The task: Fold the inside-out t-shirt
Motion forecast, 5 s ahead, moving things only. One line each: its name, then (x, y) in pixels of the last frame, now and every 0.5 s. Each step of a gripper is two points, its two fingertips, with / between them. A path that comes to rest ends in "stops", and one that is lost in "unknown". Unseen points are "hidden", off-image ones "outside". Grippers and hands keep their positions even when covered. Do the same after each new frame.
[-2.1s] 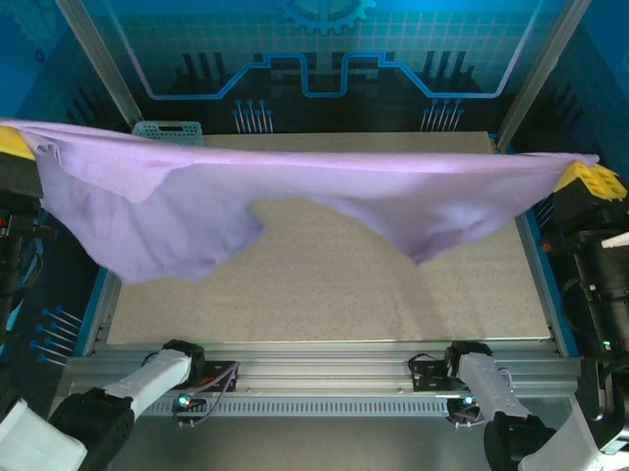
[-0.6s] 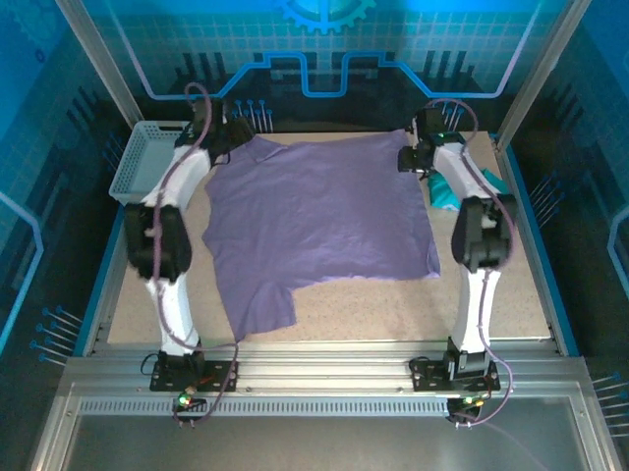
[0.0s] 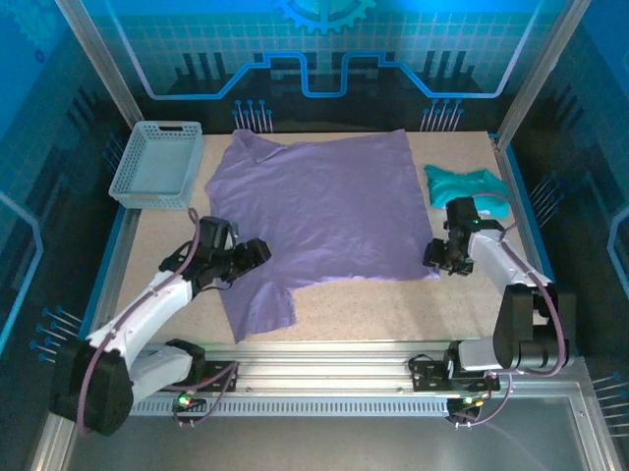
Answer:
purple t-shirt: (313, 218) (313, 218) (315, 218) (316, 218) (316, 218) (316, 218) (316, 218) (316, 219) (316, 218) (317, 214) (317, 199)
robot's left gripper: (247, 265)/(267, 254) (244, 289)/(265, 277) (244, 288)/(261, 275) (244, 288)/(261, 274) (239, 273)/(259, 259) (233, 287)/(253, 273) (227, 323)/(245, 310) (227, 336)/(239, 329) (231, 326)/(231, 326) (225, 290)/(225, 290) (215, 232)/(216, 232)
robot's right gripper: (431, 263)/(450, 268) (425, 266)/(442, 268) (440, 268)/(455, 269) (452, 262)/(469, 263) (435, 276)/(449, 281) (438, 277)/(444, 280) (438, 271)/(438, 271) (438, 270)/(438, 270) (437, 273)/(437, 273) (437, 278)/(437, 278) (437, 231)/(438, 231)

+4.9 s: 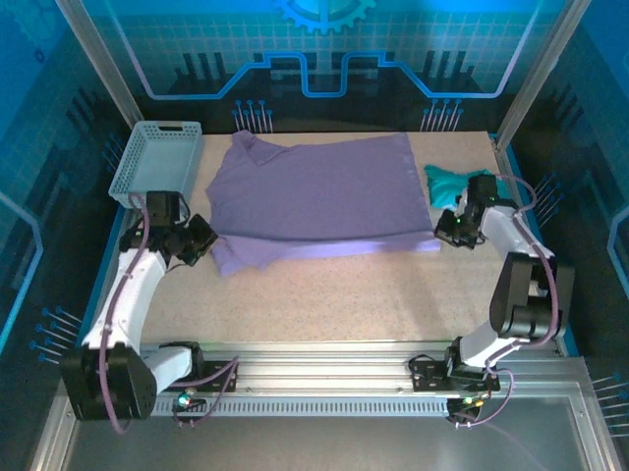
purple t-shirt: (317, 199) (316, 198) (316, 194) (316, 193) (320, 198) (336, 218) stops
robot's left gripper: (214, 239)/(214, 239) (218, 208)/(218, 208) (220, 187)/(222, 183) (217, 205)/(227, 190) (233, 238)/(244, 226) (232, 269)/(243, 256) (237, 259)/(243, 249) (237, 263)/(243, 254) (237, 262)/(243, 254) (235, 261)/(243, 248) (249, 251)/(258, 239)
robot's right gripper: (439, 237)/(439, 237) (428, 221)/(429, 221) (420, 207)/(425, 208) (407, 216)/(420, 219) (411, 231)/(422, 232) (428, 262)/(439, 260) (289, 245)/(298, 230) (269, 254)/(272, 245) (289, 223)/(289, 223) (343, 222)/(357, 218) (401, 253)/(413, 255)

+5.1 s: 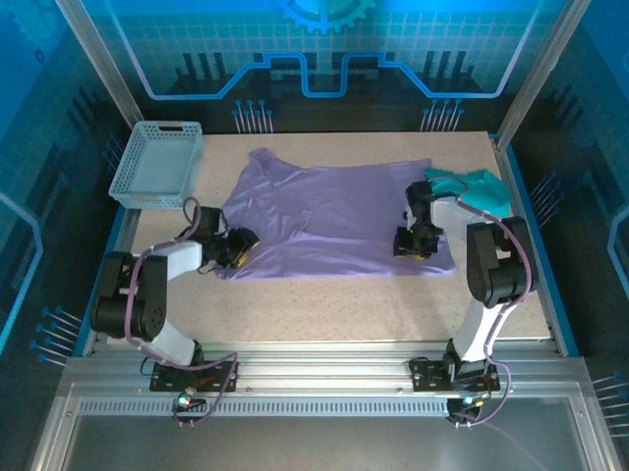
purple t-shirt: (335, 221) (323, 250) (321, 256) (322, 256) (322, 255) (322, 255) (322, 255) (322, 255) (322, 254) (322, 257) (322, 266)
robot's left gripper: (247, 255)/(257, 243) (224, 274)/(235, 260) (222, 224)/(235, 210) (225, 224)/(237, 210) (229, 201)/(242, 188) (237, 183)/(250, 175) (245, 188)/(255, 182) (249, 185)/(253, 183) (250, 182)/(251, 181) (227, 182)/(227, 182) (215, 207)/(216, 206)
robot's right gripper: (399, 256)/(412, 257) (384, 273)/(402, 274) (404, 193)/(421, 195) (411, 195)/(427, 196) (415, 193)/(417, 193) (415, 193)/(417, 193) (415, 193)/(416, 193) (414, 192)/(415, 192) (414, 191)/(415, 191) (424, 190)/(424, 190) (435, 218)/(435, 218)

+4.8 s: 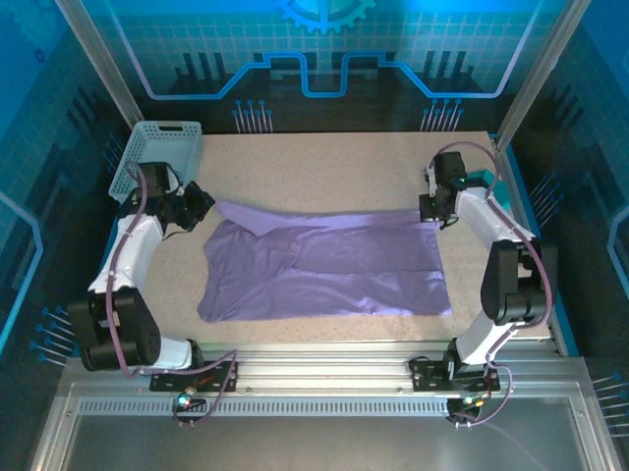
robot's left gripper: (213, 204)/(213, 204) (219, 217)/(219, 216) (220, 224)/(220, 223) (223, 239)/(223, 239) (225, 239)/(225, 239) (227, 237)/(227, 237) (227, 235)/(227, 235) (227, 236)/(227, 235) (228, 242)/(228, 242) (229, 239)/(229, 238) (230, 235)/(230, 235)
robot's right gripper: (432, 212)/(432, 212) (436, 223)/(437, 223) (435, 236)/(435, 236) (428, 256)/(441, 256) (295, 268)/(319, 244) (241, 265)/(266, 240) (252, 253)/(279, 233) (268, 247)/(278, 238) (265, 255)/(271, 249) (253, 271)/(273, 249) (251, 255)/(275, 236)

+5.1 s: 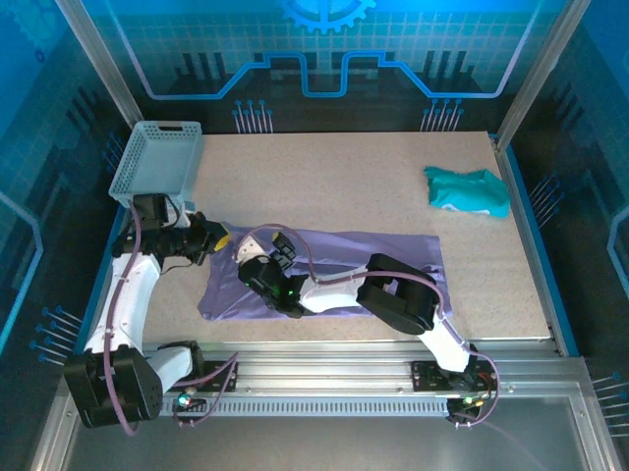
robot's left gripper: (230, 235)/(230, 235) (230, 234)/(230, 234) (230, 234)/(230, 233) (231, 234)/(231, 234) (231, 235)/(231, 235) (231, 237)/(231, 237) (232, 242)/(232, 242) (232, 243)/(233, 243) (232, 243)/(233, 243) (232, 243)/(232, 243) (232, 251)/(233, 251)
robot's right gripper: (251, 254)/(275, 236) (243, 254)/(269, 236) (251, 246)/(278, 231) (268, 246)/(289, 234) (272, 250)/(272, 250) (278, 253)/(278, 253) (275, 267)/(275, 267) (254, 281)/(263, 271) (258, 276)/(263, 272) (260, 274)/(260, 274) (263, 274)/(263, 274)

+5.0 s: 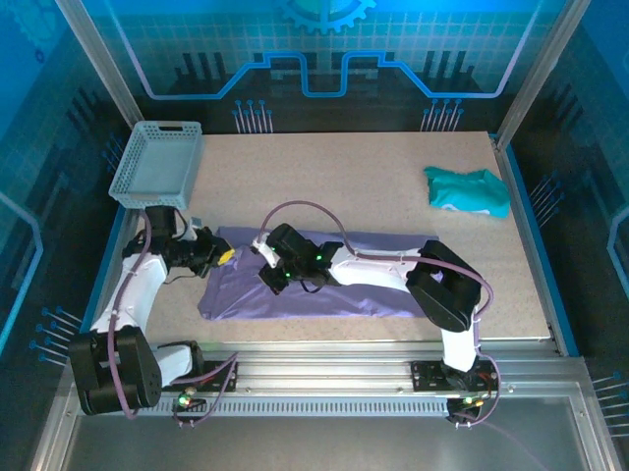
purple t-shirt: (322, 274) (322, 274) (322, 274) (322, 274) (322, 274) (324, 274) (327, 275) (333, 276) (320, 270) (249, 246) (258, 248)
robot's left gripper: (232, 251)/(233, 251) (224, 277)/(230, 267) (209, 268)/(222, 253) (236, 275)/(248, 264) (200, 262)/(224, 240) (208, 272)/(234, 254) (230, 266)/(248, 256) (258, 270)/(260, 268) (245, 246)/(245, 246) (178, 203)/(179, 203) (227, 213)/(228, 213)
robot's right gripper: (263, 274)/(263, 274) (269, 291)/(270, 289) (277, 296)/(282, 289) (279, 291)/(285, 287) (290, 277)/(306, 265) (304, 277)/(321, 265) (303, 278)/(320, 266) (303, 280)/(320, 269) (317, 260)/(336, 250) (354, 245)/(376, 242) (361, 246)/(383, 243)

